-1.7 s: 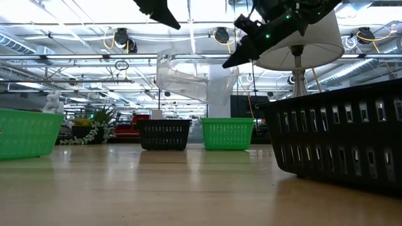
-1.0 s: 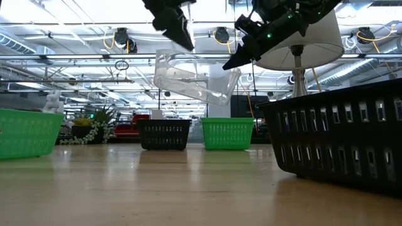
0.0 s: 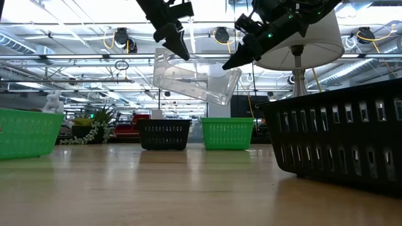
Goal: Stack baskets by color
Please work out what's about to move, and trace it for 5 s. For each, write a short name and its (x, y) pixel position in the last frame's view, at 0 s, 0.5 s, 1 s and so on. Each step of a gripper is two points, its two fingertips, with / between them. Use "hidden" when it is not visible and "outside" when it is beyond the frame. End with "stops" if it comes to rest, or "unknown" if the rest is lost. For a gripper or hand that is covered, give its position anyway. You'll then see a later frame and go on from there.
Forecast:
clear plastic bin: (197, 77) (199, 79) (191, 72) (190, 78) (191, 92) (192, 107) (192, 116) stops
robot's left gripper: (188, 58)/(187, 60) (184, 62)/(184, 62) (176, 62)/(176, 62) (178, 67)/(178, 67) (180, 92)/(180, 92) (180, 98)/(180, 98) stops
robot's right gripper: (223, 67)/(223, 67) (222, 65)/(222, 65) (236, 25)/(238, 31) (256, 28)/(254, 34) (258, 33)/(255, 38) (257, 37)/(255, 41) (256, 34)/(254, 39) stops

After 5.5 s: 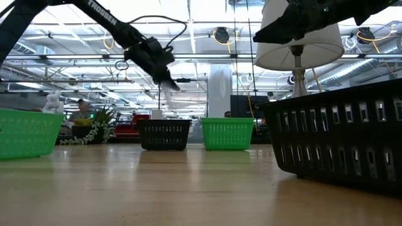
clear plastic bin: (195, 92) (195, 96) (193, 110) (191, 119) (191, 126) stops
robot's left gripper: (179, 88)/(179, 88) (182, 96)/(182, 96) (180, 105)/(179, 104) (178, 106)/(178, 106) (177, 108)/(177, 107) (178, 83)/(178, 81) (169, 55)/(168, 53) (160, 54)/(160, 52) (171, 21)/(170, 16) (168, 33)/(166, 28) (169, 38)/(168, 33)
robot's right gripper: (256, 34)/(254, 38) (256, 33)/(253, 37) (256, 33)/(253, 37) (256, 34)/(253, 38) (256, 33)/(253, 37) (255, 43)/(255, 47) (240, 71)/(241, 75) (287, 51)/(280, 66) outside outside outside

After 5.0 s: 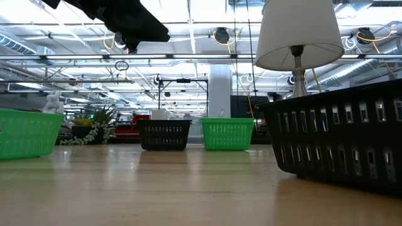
frosted plastic bin: hidden hidden hidden (367, 60) (321, 38) (254, 40) (220, 52) (212, 62) (203, 60) (200, 61) (193, 61)
robot's left gripper: (169, 38)/(168, 33) (172, 36)/(170, 31) (174, 34)/(173, 29) (175, 35)/(174, 31) (184, 32)/(184, 30) outside outside (186, 30)/(181, 30) (180, 59)/(176, 60) (176, 62)/(176, 62) (173, 63)/(173, 63)
robot's right gripper: outside outside outside outside (392, 1)/(392, 1) (306, 39)/(306, 39) (268, 58)/(268, 58) (260, 60)/(260, 60) (251, 56)/(251, 56) (247, 54)/(243, 53) (250, 51)/(234, 47)

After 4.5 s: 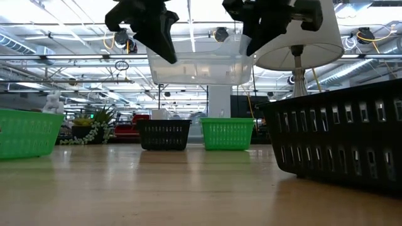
frosted plastic bin: (200, 61) (193, 61) (189, 61) (187, 63) (189, 63) (191, 61) (194, 60) (197, 59) (200, 60) (201, 61) (197, 65)
robot's left gripper: (176, 62)/(176, 62) (173, 63)/(173, 63) (173, 63)/(172, 63) (173, 64)/(172, 64) (174, 66)/(173, 66) (187, 57)/(187, 57) (189, 56)/(190, 56) (189, 57)/(189, 57) (193, 53)/(193, 53) (182, 32)/(187, 34) (144, 48)/(149, 49)
robot's right gripper: (247, 54)/(243, 53) (250, 51)/(234, 47) (234, 41)/(226, 38) (227, 58)/(226, 57) (221, 43)/(217, 36) (215, 41)/(215, 37) (211, 46)/(211, 42) (214, 59)/(214, 56) (212, 62)/(212, 62) (212, 70)/(212, 70) (208, 53)/(208, 53)

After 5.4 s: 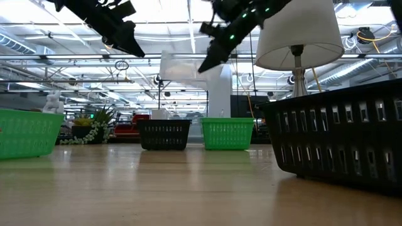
frosted plastic bin: (192, 70) (188, 87) (190, 95) (192, 100) (192, 102) (192, 102) (191, 107) (191, 115) (191, 123) stops
robot's left gripper: (141, 56)/(145, 56) (141, 57)/(144, 58) (142, 56)/(145, 57) (142, 56)/(145, 56) (142, 56)/(145, 56) (142, 56)/(145, 56) (142, 56)/(145, 56) (142, 56)/(145, 57) (142, 56)/(145, 57) (142, 56)/(145, 56) (149, 50)/(150, 49)
robot's right gripper: (199, 71)/(199, 71) (198, 87)/(198, 87) (200, 91)/(200, 91) (203, 95)/(203, 95) (204, 98)/(204, 98) (203, 98)/(203, 97) (202, 96)/(202, 96) (198, 92)/(199, 90) (210, 110)/(210, 109) (213, 115)/(213, 114) (220, 71)/(220, 71)

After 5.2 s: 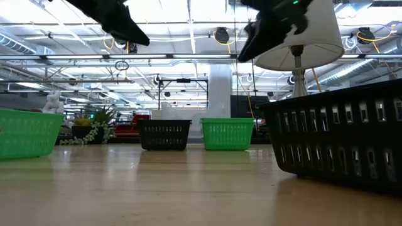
green plastic basket: (22, 134) (22, 134) (22, 134) (22, 134) (20, 134) (23, 125) (36, 100) (114, 82) (177, 68) (185, 68) (192, 68)
robot's left gripper: (149, 45)/(149, 43) (129, 54)/(127, 49) (80, 88)/(77, 82) (17, 104)/(11, 99) (3, 119)/outside outside (29, 81)/(29, 80) (139, 18)/(139, 18) (174, 63)/(174, 63) (190, 55)/(190, 55) (196, 50)/(196, 50)
robot's right gripper: (241, 61)/(239, 62) (258, 42)/(256, 44) (260, 46)/(258, 48) (254, 46)/(251, 47) (254, 45)/(251, 46) (253, 44)/(251, 46) (240, 24)/(238, 26) (207, 23)/(207, 26) (204, 35)/(206, 35) (209, 54)/(211, 53) (210, 57)/(210, 57)

